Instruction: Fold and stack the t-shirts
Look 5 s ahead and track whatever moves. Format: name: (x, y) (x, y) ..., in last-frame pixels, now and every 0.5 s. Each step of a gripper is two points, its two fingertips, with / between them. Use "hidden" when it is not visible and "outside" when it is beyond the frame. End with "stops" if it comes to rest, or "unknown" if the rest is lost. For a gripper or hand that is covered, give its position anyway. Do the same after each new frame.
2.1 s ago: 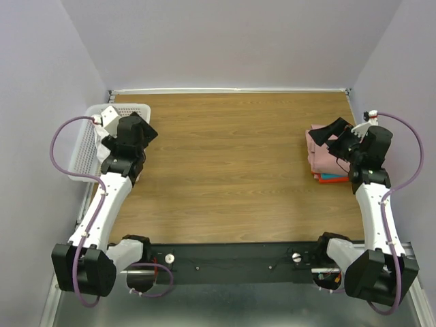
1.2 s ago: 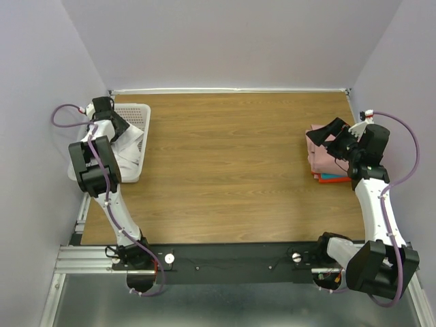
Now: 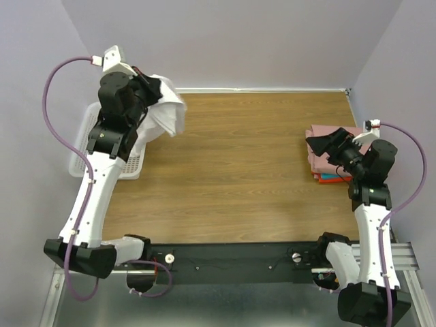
white t-shirt: (154, 114) (237, 130) (262, 159) (251, 179) stops
robot's left gripper: (158, 80)/(158, 80) (242, 89)/(242, 89) (193, 126)/(214, 123) (201, 156)/(223, 154) (258, 180)/(276, 187) (262, 187)/(273, 191) (265, 189)/(265, 189) (266, 187)/(271, 189) (267, 190)/(269, 191) (262, 183)/(262, 183) (206, 180)/(206, 180)
robot's right gripper: (308, 138)/(323, 145) (307, 141)/(322, 147) (309, 143)/(325, 150) (302, 156)/(319, 166) (310, 163)/(327, 176) (311, 164)/(328, 178) (310, 164)/(328, 179) (310, 165)/(328, 179) (310, 165)/(327, 179) (305, 167)/(323, 180) (284, 183)/(305, 191)

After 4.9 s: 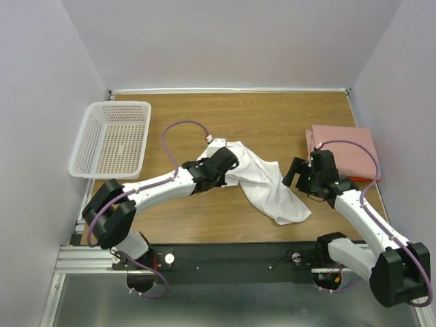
white t-shirt: (252, 179) (240, 183) (238, 184) (234, 180) (226, 158) (229, 122) (245, 130) (236, 88) (241, 101) (236, 147) (236, 152)
robot's left gripper: (219, 179)/(219, 179) (176, 182)/(176, 182) (174, 182)/(174, 182) (174, 182)/(174, 182) (172, 137)/(172, 137) (134, 86)/(134, 86) (151, 52)/(151, 52) (150, 17)/(150, 17) (156, 92)/(156, 92) (175, 167)/(175, 167) (169, 185)/(169, 185)
robot's right gripper: (285, 180)/(305, 188) (288, 189)/(307, 202) (283, 210)/(298, 219) (290, 219)/(290, 219) (294, 152)/(294, 152) (344, 78)/(344, 78) (346, 46)/(346, 46) (333, 20)/(333, 20) (325, 88)/(325, 88) (298, 170)/(298, 170) (295, 188)/(295, 188)

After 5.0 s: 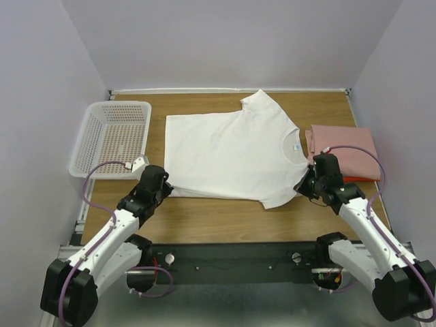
white t-shirt: (236, 153) (235, 146) (235, 144) (234, 144) (234, 143) (234, 143) (234, 143) (234, 143) (234, 143) (236, 152) (236, 164)
robot's left gripper: (169, 184)/(169, 184) (167, 175)/(167, 175) (165, 172)/(165, 172) (162, 170)/(163, 169) (153, 165)/(171, 151) (168, 165)/(188, 154) (168, 166)/(187, 156) (173, 167)/(193, 159) (193, 170)/(212, 164) (191, 186)/(209, 179) (181, 178)/(200, 169)
robot's right gripper: (296, 187)/(296, 187) (298, 162)/(298, 162) (292, 146)/(292, 146) (285, 139)/(285, 139) (271, 127)/(290, 135) (258, 155)/(276, 162) (247, 142)/(264, 148) (248, 133)/(266, 139) (268, 156)/(288, 162) (275, 178)/(294, 185) (274, 174)/(293, 182)

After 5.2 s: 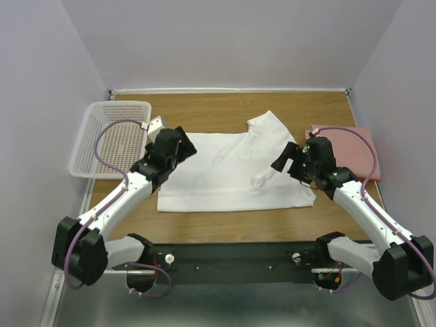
robot's left gripper: (172, 156)/(192, 144) (171, 128)/(188, 120) (164, 135)/(177, 129) (169, 135)/(172, 134) (171, 135)/(171, 135) (172, 136)/(172, 136) (172, 136)/(172, 136) (172, 136)/(172, 136) (173, 128)/(173, 128) (169, 140)/(169, 140) (170, 151)/(170, 151)
robot's right gripper: (273, 165)/(292, 173) (274, 166)/(294, 173) (275, 167)/(295, 174) (276, 168)/(296, 175) (273, 129)/(294, 136) (261, 103)/(280, 107) (261, 108)/(273, 109) (268, 112)/(269, 112) (275, 107)/(275, 107) (283, 125)/(283, 125) (292, 146)/(292, 146)

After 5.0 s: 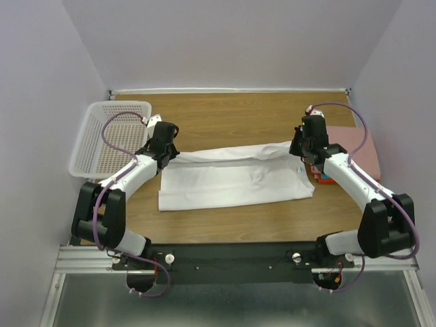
white t-shirt: (236, 176) (236, 178) (236, 179) (236, 179) (234, 174) (231, 162) stops
robot's left gripper: (170, 152)/(170, 152) (171, 164)/(171, 164) (160, 176)/(171, 169) (164, 168)/(183, 157) (178, 182)/(198, 175) (199, 195)/(219, 191) (231, 210)/(252, 210) (225, 196)/(247, 196) (195, 225)/(214, 220) (200, 217)/(210, 212) (209, 215)/(209, 215)
robot's right gripper: (293, 147)/(293, 147) (296, 164)/(296, 164) (285, 183)/(299, 188) (277, 174)/(296, 181) (270, 172)/(288, 180) (248, 123)/(264, 128) (227, 108)/(241, 110) (238, 97)/(256, 100) (261, 152)/(280, 157) (262, 185)/(280, 191) (251, 207)/(270, 209)

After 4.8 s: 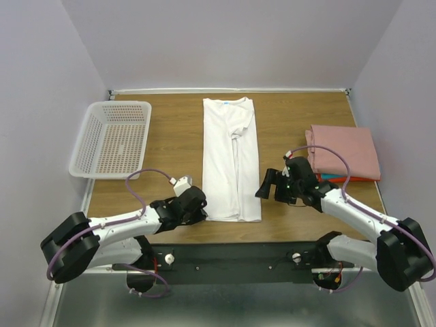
white t-shirt: (232, 160) (232, 160) (232, 160) (232, 158) (232, 142) (232, 137) (232, 134) stops
robot's left gripper: (206, 215)/(207, 215) (209, 215)/(209, 215) (209, 215)/(209, 215) (213, 208)/(213, 208) (211, 172)/(211, 172) (207, 144)/(207, 144) (209, 133)/(209, 133) (207, 129)/(207, 129) (200, 132)/(214, 129) (194, 135)/(214, 130) (216, 151)/(235, 149)
robot's right gripper: (256, 195)/(275, 199) (250, 214)/(267, 216) (258, 219)/(262, 219) (257, 206)/(257, 206) (251, 167)/(251, 167) (256, 142)/(256, 142) (254, 132)/(254, 132) (253, 129)/(253, 129) (248, 127)/(256, 128) (243, 133)/(256, 134) (233, 140)/(236, 140)

